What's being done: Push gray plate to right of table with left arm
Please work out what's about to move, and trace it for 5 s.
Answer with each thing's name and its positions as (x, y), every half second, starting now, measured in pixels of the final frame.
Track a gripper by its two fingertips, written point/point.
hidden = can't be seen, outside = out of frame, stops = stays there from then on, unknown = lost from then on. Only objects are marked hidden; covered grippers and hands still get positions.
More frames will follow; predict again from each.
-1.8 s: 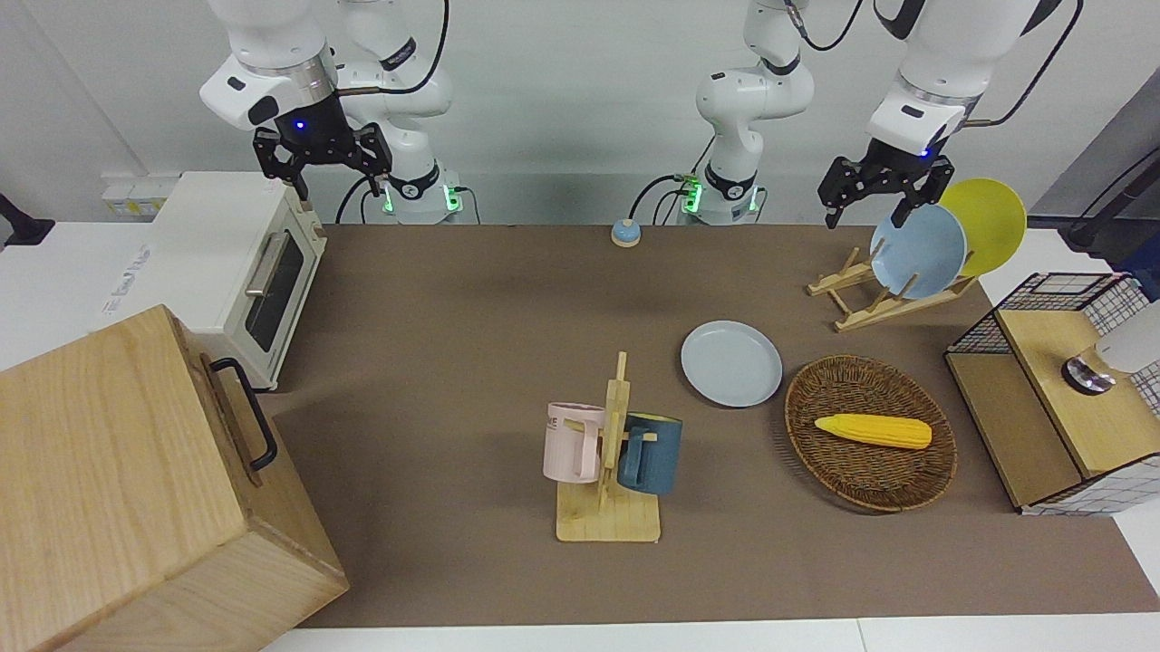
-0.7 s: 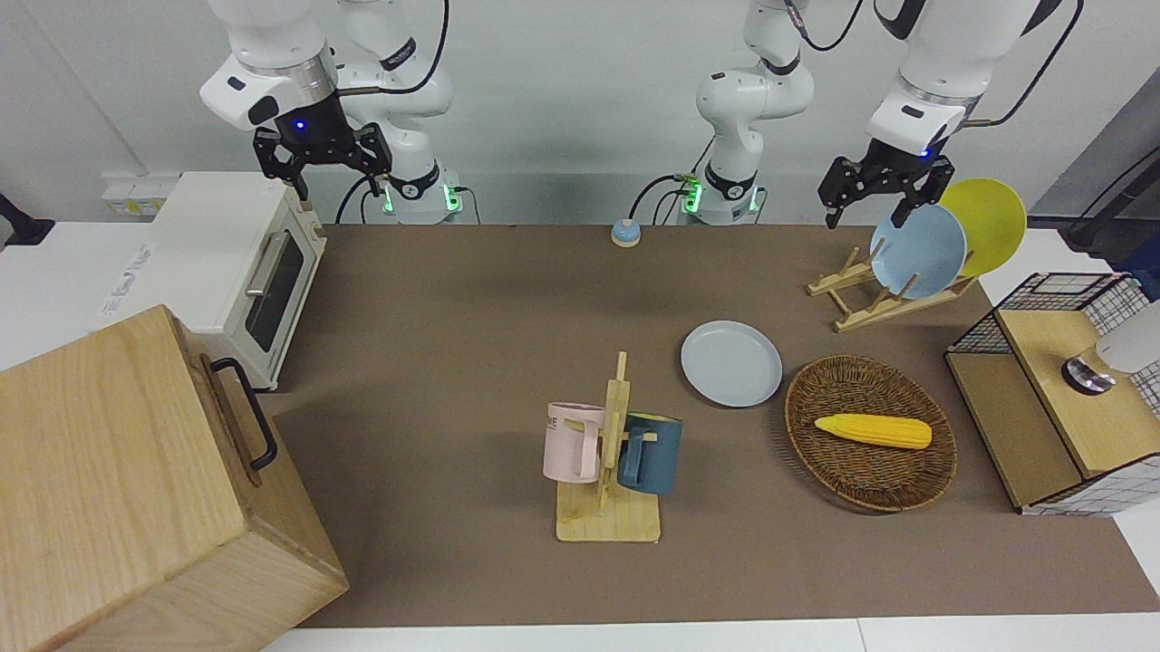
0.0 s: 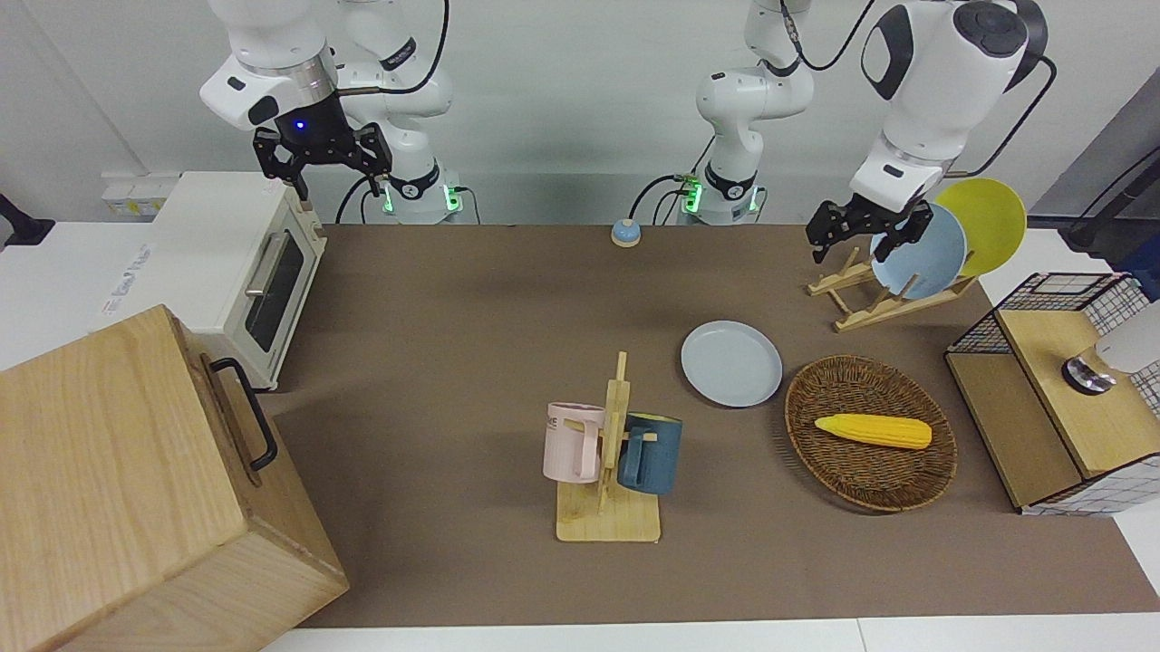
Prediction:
gray plate: (730, 362) (730, 362) (730, 362) (730, 362) (730, 362) (730, 362) (730, 362) (730, 362) (728, 362) (700, 358) (664, 351)
robot's left gripper: (821, 256)/(878, 255) (801, 297)/(854, 296) (786, 317)/(835, 314) (774, 333)/(819, 329) (769, 338)/(812, 333) (759, 348)/(800, 342) (755, 355)/(793, 348) (767, 355)/(772, 354) (768, 354)/(770, 354) (739, 352)/(742, 352) (702, 346)/(704, 346)

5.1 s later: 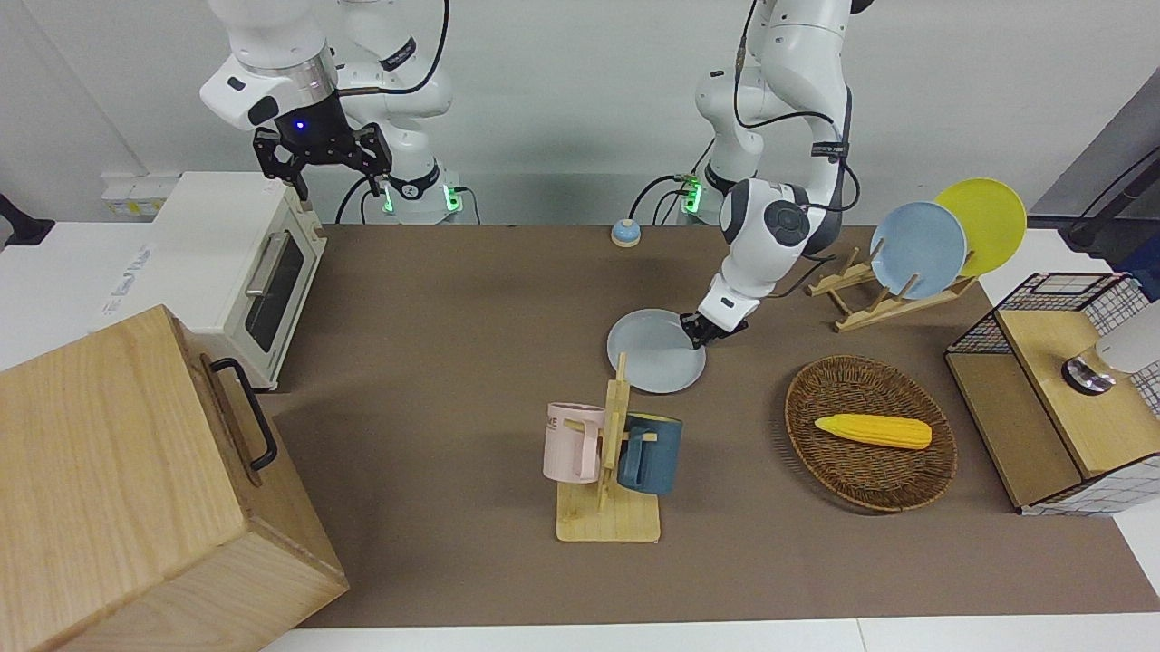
gray plate: (656, 350) (615, 340) (575, 335) (541, 334) (508, 332) (486, 331) stops
robot's left gripper: (696, 345)/(698, 345) (656, 335)/(658, 335) (617, 332)/(619, 332) (568, 331)/(570, 331) (534, 326)/(536, 326) (525, 328)/(535, 328) (509, 326)/(549, 324) (518, 320)/(560, 318) (554, 306)/(596, 301) (629, 295)/(673, 287) (740, 300)/(786, 296)

